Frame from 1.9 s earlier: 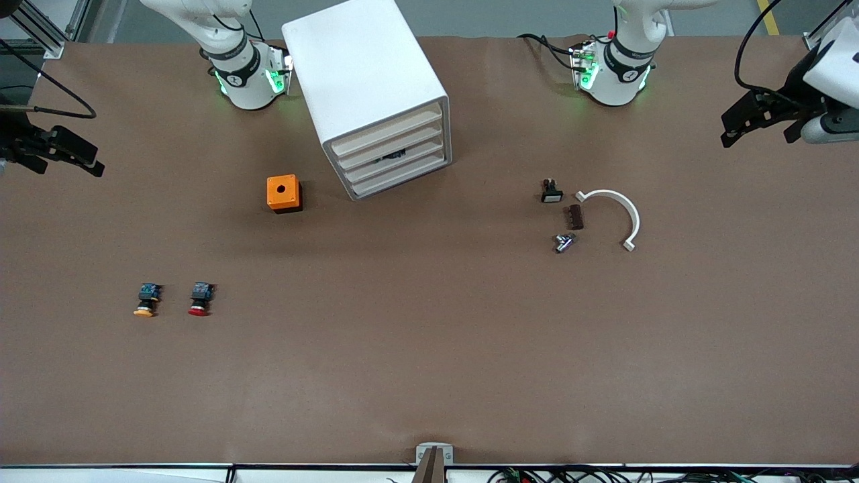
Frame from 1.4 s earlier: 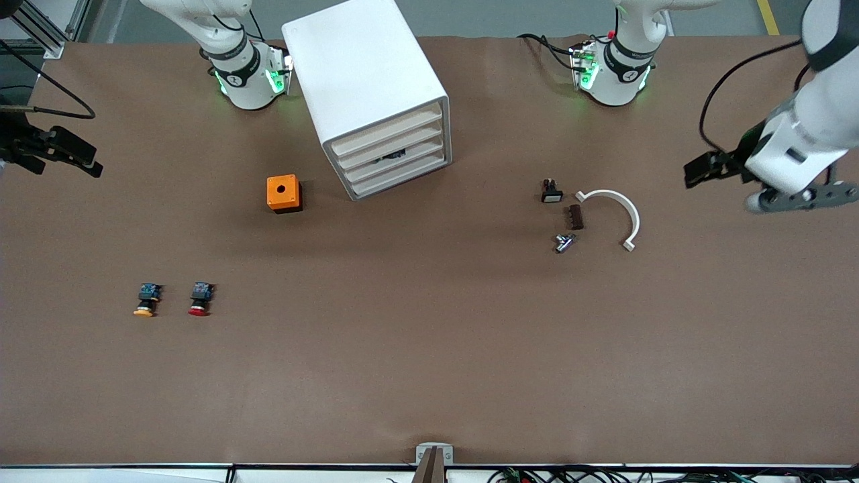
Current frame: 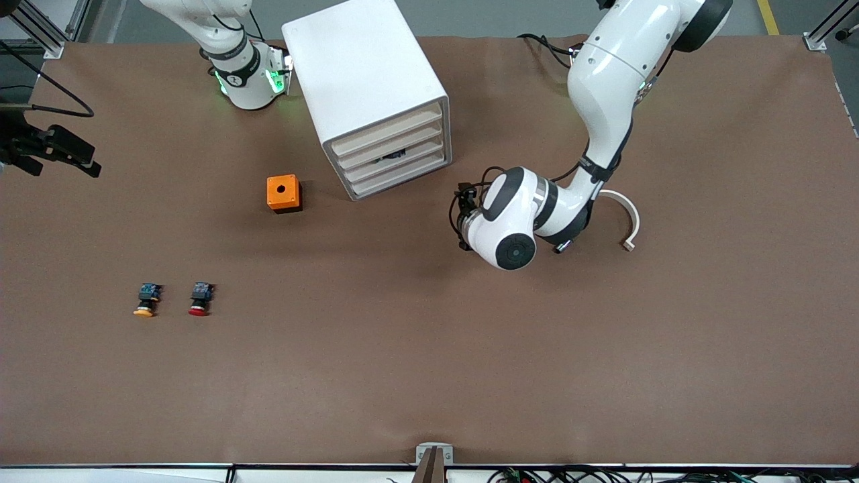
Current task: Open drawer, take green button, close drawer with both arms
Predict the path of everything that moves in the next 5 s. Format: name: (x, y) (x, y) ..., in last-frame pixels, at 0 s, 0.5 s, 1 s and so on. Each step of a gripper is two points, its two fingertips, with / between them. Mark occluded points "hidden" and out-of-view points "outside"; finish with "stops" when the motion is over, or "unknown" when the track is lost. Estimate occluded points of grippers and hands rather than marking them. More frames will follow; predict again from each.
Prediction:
white drawer: (378, 126) (378, 126) (378, 126) (380, 128) (395, 158) (398, 165) (402, 172) stops
green push button: (393, 156) (393, 156) (393, 156) (394, 158) (410, 192) (413, 199) (416, 207) stops
robot's left gripper: (457, 227)/(456, 193) (428, 191)/(423, 165) (417, 163)/(414, 145) (417, 157)/(416, 153) (442, 201)/(441, 197) (450, 219)/(449, 208) (468, 248)/(467, 224) (509, 286)/(511, 248) (537, 290)/(549, 250) (557, 272)/(579, 237) (540, 261)/(567, 229)
robot's right gripper: (44, 172)/(97, 173) (69, 199)/(119, 198) (81, 216)/(128, 220) (191, 205)/(228, 229) (307, 203)/(335, 233) (373, 200)/(395, 232) (399, 197)/(418, 229) (407, 200)/(421, 231) (414, 195)/(426, 227) (419, 190)/(432, 222) (420, 192)/(432, 221)

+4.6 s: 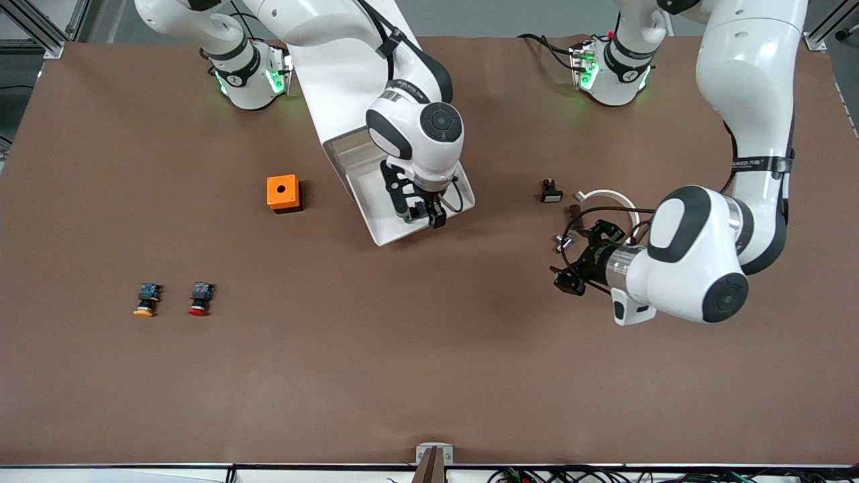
white drawer: (403, 174) (403, 174) (403, 174) (403, 174) (403, 174) (399, 167) (385, 139) (379, 127) stops
green push button: (417, 209) (417, 209) (417, 209) (415, 209) (330, 264) (263, 306) (254, 308) (244, 298) (238, 294) (241, 297) (244, 298)
robot's left gripper: (553, 268)/(577, 234) (538, 260)/(566, 228) (525, 260)/(554, 229) (498, 272)/(531, 249) (443, 278)/(475, 261) (409, 241)/(440, 224) (390, 196)/(419, 178) (382, 181)/(410, 164) (428, 245)/(454, 220) (548, 301)/(574, 269) (644, 285)/(678, 254)
robot's right gripper: (419, 190)/(431, 222) (420, 192)/(431, 221) (422, 200)/(428, 216) (418, 202)/(425, 216) (341, 238)/(354, 251) (263, 285)/(280, 291) (254, 291)/(270, 294) (240, 285)/(255, 287) (233, 282)/(249, 284) (230, 288)/(252, 290) (205, 277)/(243, 281)

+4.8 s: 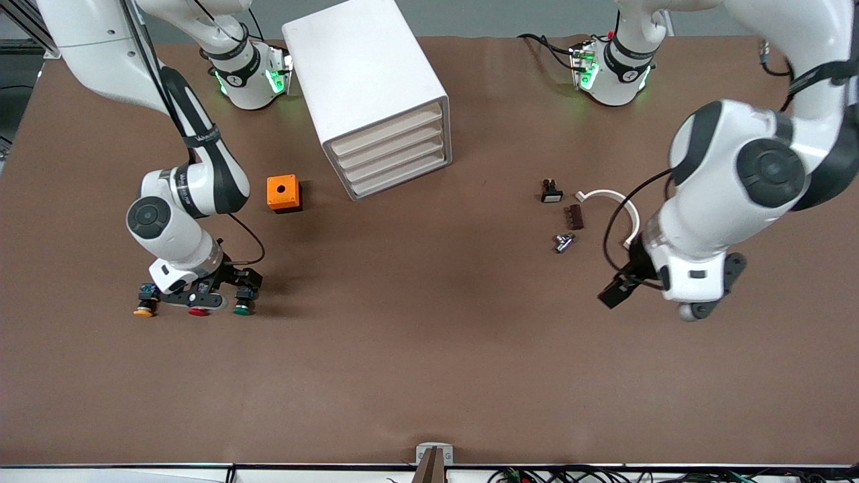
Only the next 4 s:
robot's left gripper: (601, 299)/(630, 266) (703, 244)/(748, 220) (755, 163)/(814, 149) (738, 138)/(796, 129) (726, 136)/(783, 129) (720, 134)/(778, 128) (719, 138)/(776, 131) stops
robot's right gripper: (218, 286)/(253, 289) (171, 254)/(215, 257) (98, 224)/(150, 227) (66, 218)/(120, 220) (50, 217)/(106, 220) (54, 193)/(108, 198) (62, 180)/(111, 187) (59, 178)/(108, 185) (40, 179)/(91, 182)

